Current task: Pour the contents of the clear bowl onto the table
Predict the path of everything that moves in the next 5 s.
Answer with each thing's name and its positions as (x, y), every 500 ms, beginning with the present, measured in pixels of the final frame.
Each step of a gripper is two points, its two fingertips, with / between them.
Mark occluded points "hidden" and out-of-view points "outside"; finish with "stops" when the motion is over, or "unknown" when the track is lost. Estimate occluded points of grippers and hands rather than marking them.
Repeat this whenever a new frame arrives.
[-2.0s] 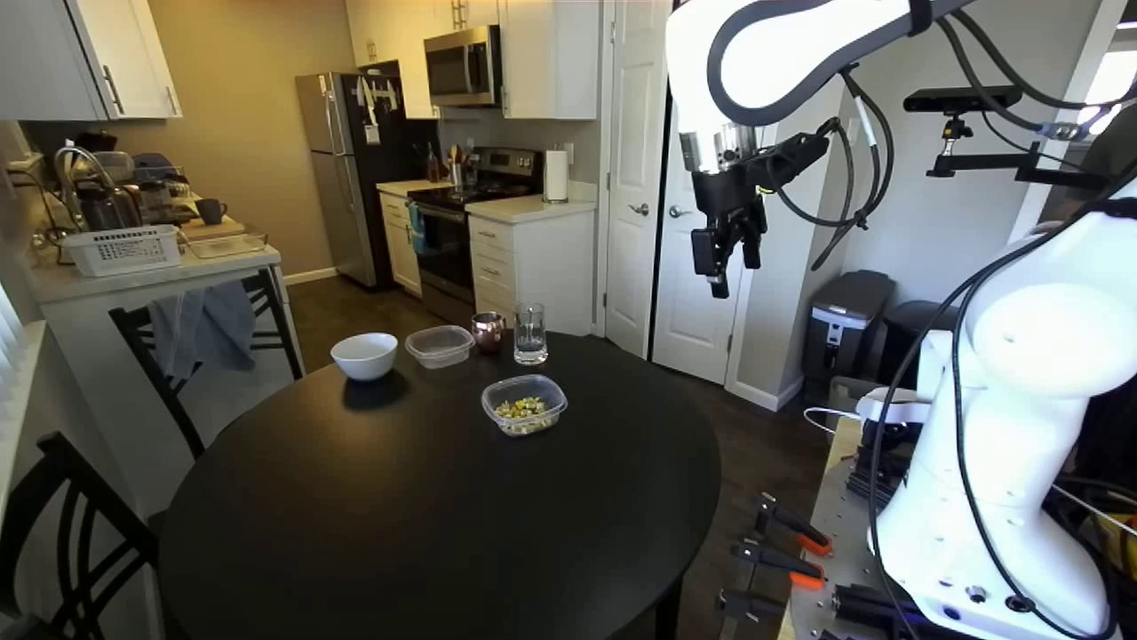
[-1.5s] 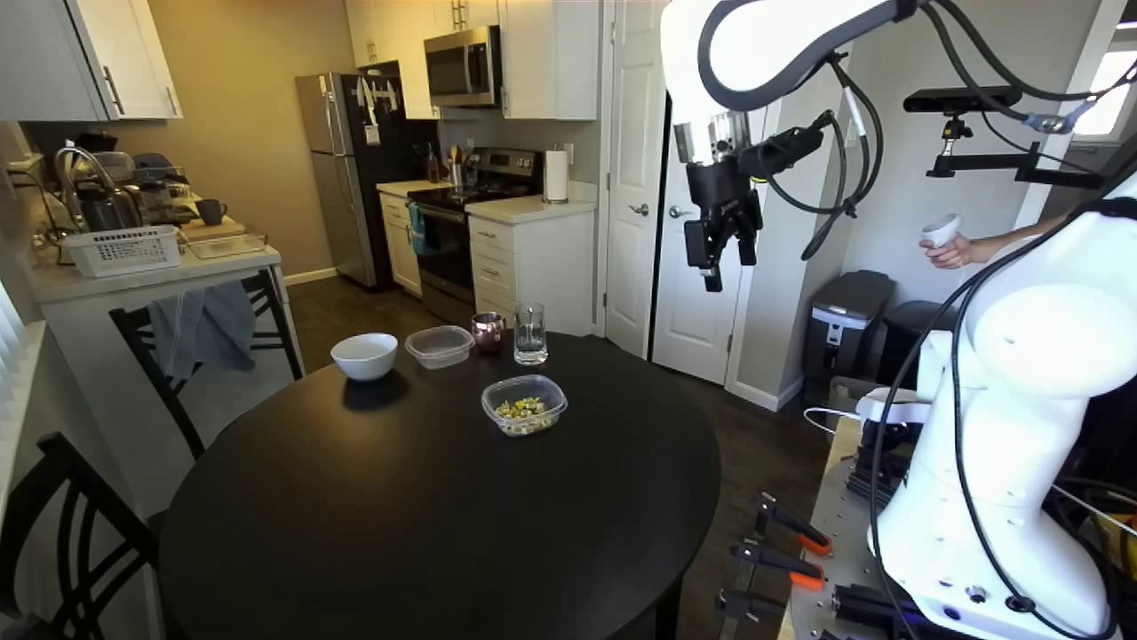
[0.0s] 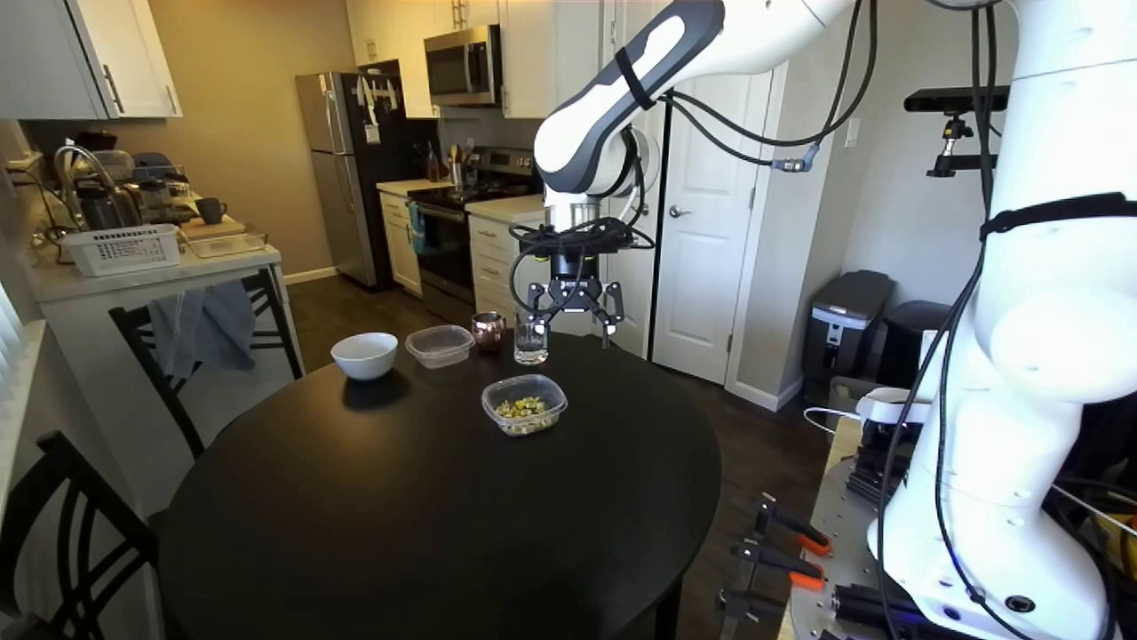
gripper: (604, 349)/(550, 349) (601, 351)/(547, 350) (529, 353)/(489, 333) (522, 359)/(497, 336) (544, 376)/(522, 359) (549, 381)/(527, 365) (552, 407)/(526, 388) (548, 410)/(521, 392) (546, 412)/(519, 394) (548, 407)/(520, 390) (577, 435)/(547, 421)

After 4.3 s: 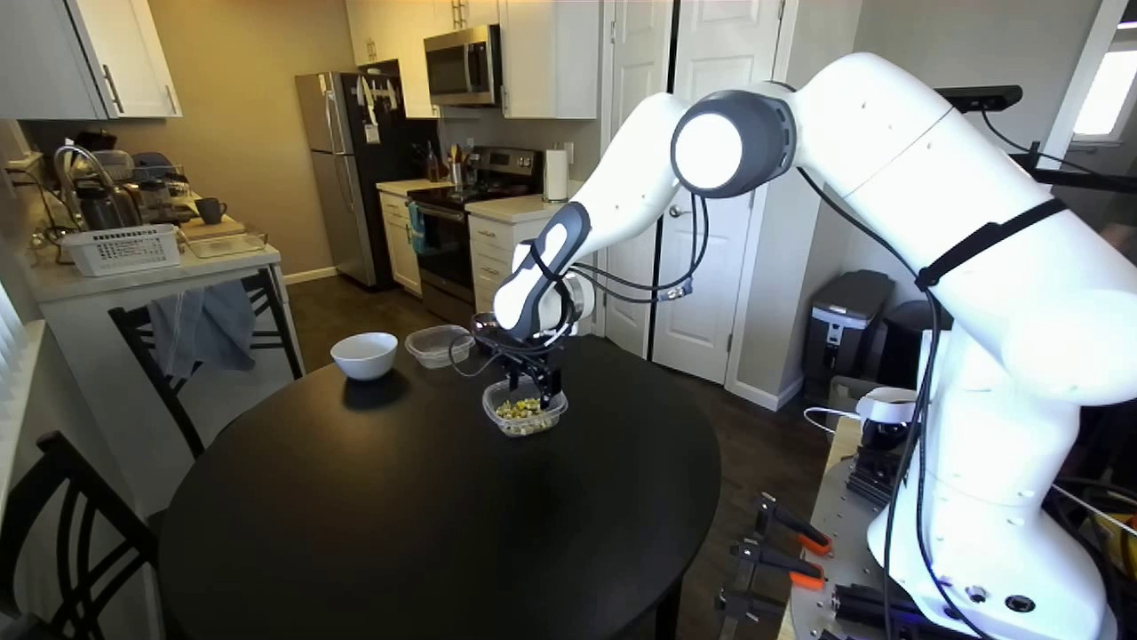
clear plastic bowl: (524, 405) (524, 406) (524, 407) (517, 408) (515, 411) (523, 414) (560, 416) (576, 425) (578, 426) (581, 427) (576, 436)
yellow wrapped candies: (519, 414) (518, 415) (517, 416) (514, 416) (516, 419) (525, 423) (565, 425) (578, 438) (580, 446) (583, 454) (581, 464)
gripper: (543, 407)/(515, 390) (570, 424)/(541, 410) (571, 440)/(548, 429) (555, 432)/(547, 428) (548, 419)/(547, 418) (566, 425)/(564, 424) (610, 408)/(607, 408) (619, 413)/(617, 414) (624, 417)/(622, 419) (615, 396)/(614, 398) (604, 411)/(603, 414)

